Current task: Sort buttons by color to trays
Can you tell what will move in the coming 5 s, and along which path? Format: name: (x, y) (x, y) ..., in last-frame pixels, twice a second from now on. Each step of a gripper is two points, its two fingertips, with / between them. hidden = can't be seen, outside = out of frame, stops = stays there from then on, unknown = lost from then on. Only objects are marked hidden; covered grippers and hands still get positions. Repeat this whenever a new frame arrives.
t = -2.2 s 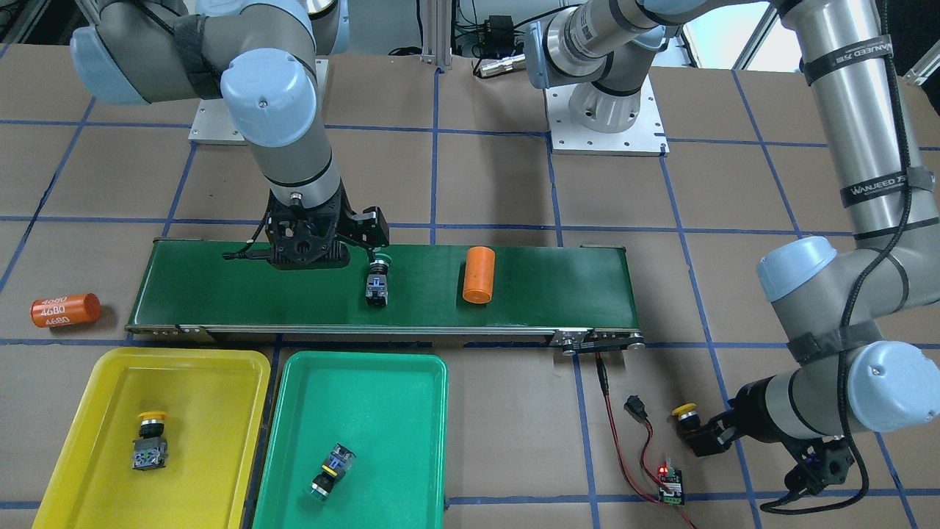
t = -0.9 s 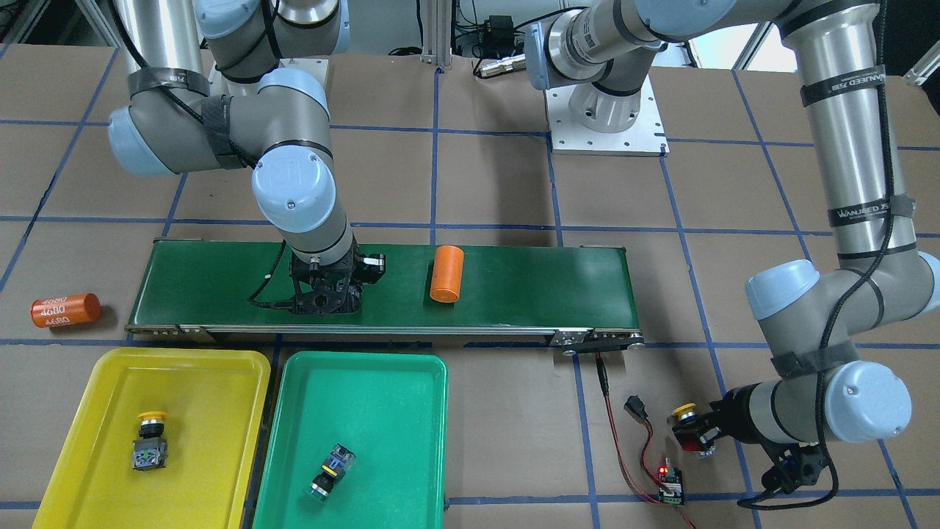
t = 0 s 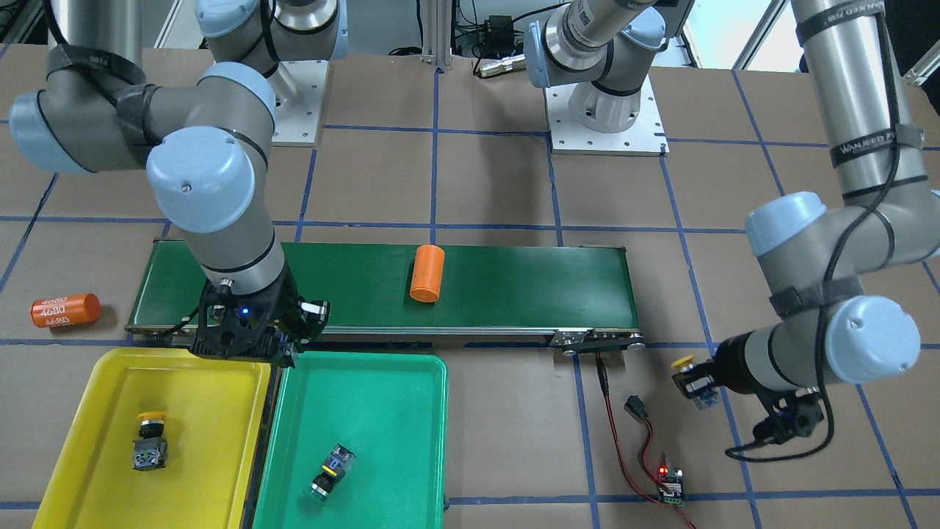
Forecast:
yellow-capped push button: (693, 381) (622, 301) (590, 285) (585, 286) (580, 287) (572, 288) (561, 288) (550, 288) (540, 288) (529, 288) (518, 288)
plain orange cylinder: (427, 273) (416, 273) (406, 273) (394, 273) (383, 272) (371, 272) (360, 272) (348, 272) (337, 272) (325, 272) (314, 272)
robot's left gripper: (691, 376)/(676, 384) (620, 289)/(603, 293) (590, 280)/(572, 281) (580, 284)/(559, 285) (600, 277)/(551, 279) (624, 258)/(570, 260) (658, 205)/(595, 203) (684, 191)/(618, 192) (693, 200)/(626, 203) (687, 207)/(621, 210) (687, 208)/(620, 211)
robot's right gripper: (302, 342)/(279, 341) (303, 410)/(280, 408) (316, 407)/(269, 404) (314, 354)/(249, 348) (304, 324)/(237, 317) (304, 319)/(236, 312) (305, 311)/(237, 304) (296, 268)/(225, 261) (295, 253)/(223, 247) (296, 233)/(226, 226) (294, 227)/(224, 220)

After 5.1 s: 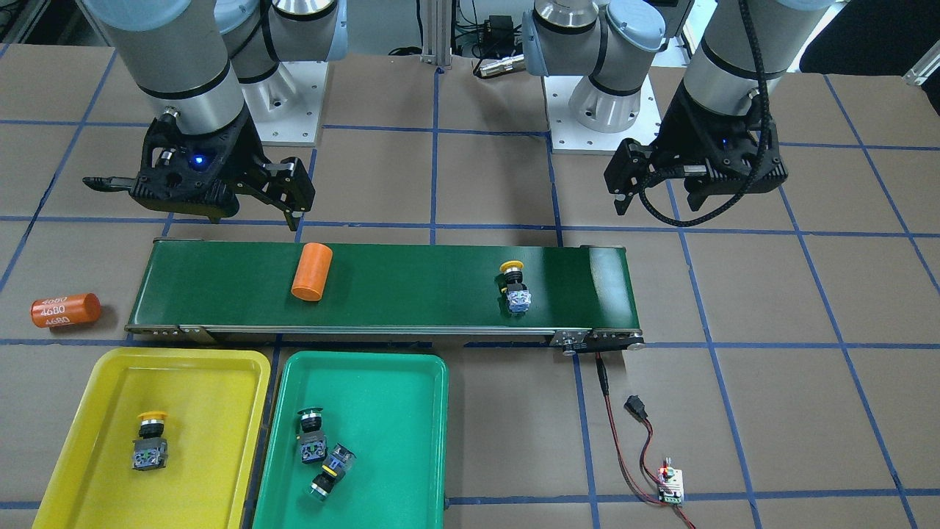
yellow-capped push button: (515, 288) (505, 288) (494, 287) (483, 287) (472, 287) (461, 287) (450, 287) (439, 286) (428, 286) (417, 285) (407, 285)
plain orange cylinder: (311, 272) (300, 271) (290, 271) (279, 270) (267, 270) (256, 270) (244, 270) (232, 270) (220, 270) (209, 270) (198, 270)
robot's left gripper: (687, 208)/(620, 211) (687, 207)/(620, 211) (686, 206)/(620, 209) (685, 205)/(619, 208) (683, 203)/(617, 206) (683, 203)/(617, 205) (681, 190)/(614, 192) stops
robot's right gripper: (294, 227)/(223, 220) (293, 225)/(223, 218) (296, 225)/(226, 218) (301, 225)/(232, 218) (304, 225)/(235, 219) (305, 221)/(237, 215) (307, 199)/(239, 193) (309, 193)/(243, 187) (313, 210)/(248, 204) (322, 240)/(257, 235) (351, 255)/(290, 253)

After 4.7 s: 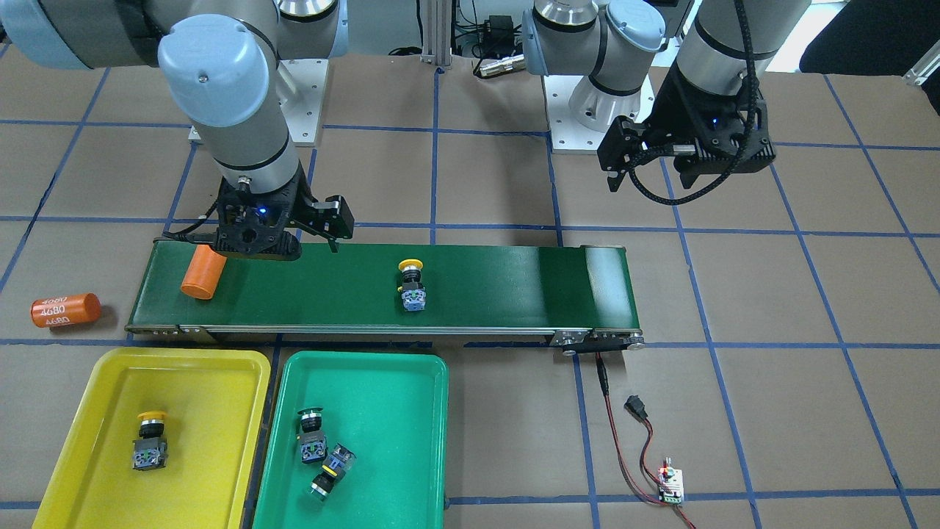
yellow-capped push button: (413, 285) (403, 285) (393, 285) (383, 285) (373, 287) (359, 292) (274, 339) (237, 379) (213, 417) (189, 456) (191, 462)
plain orange cylinder: (204, 270) (194, 270) (183, 269) (173, 269) (164, 268) (156, 267) (159, 269) (175, 272) (193, 275) (212, 279) (225, 281)
robot's right gripper: (331, 247)/(268, 243) (366, 260)/(306, 259) (395, 267)/(339, 269) (403, 275)/(349, 277) (391, 284)/(355, 284) (372, 292)/(346, 292) (297, 333)/(269, 331) (226, 408)/(196, 406) (214, 450)/(184, 449) (199, 450)/(154, 448) (204, 430)/(138, 428)

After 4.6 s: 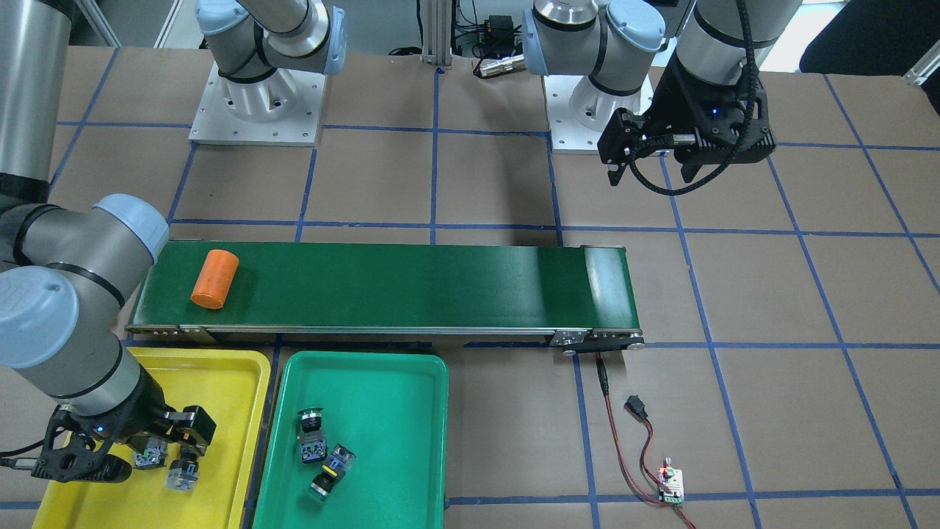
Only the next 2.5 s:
plain orange cylinder: (214, 279) (227, 281) (239, 283) (239, 284) (231, 284) (223, 284)
robot's right gripper: (201, 449)/(148, 446) (204, 421)/(138, 419) (210, 342)/(142, 340) (229, 253)/(161, 250) (235, 182)/(166, 178) (258, 171)/(187, 170)

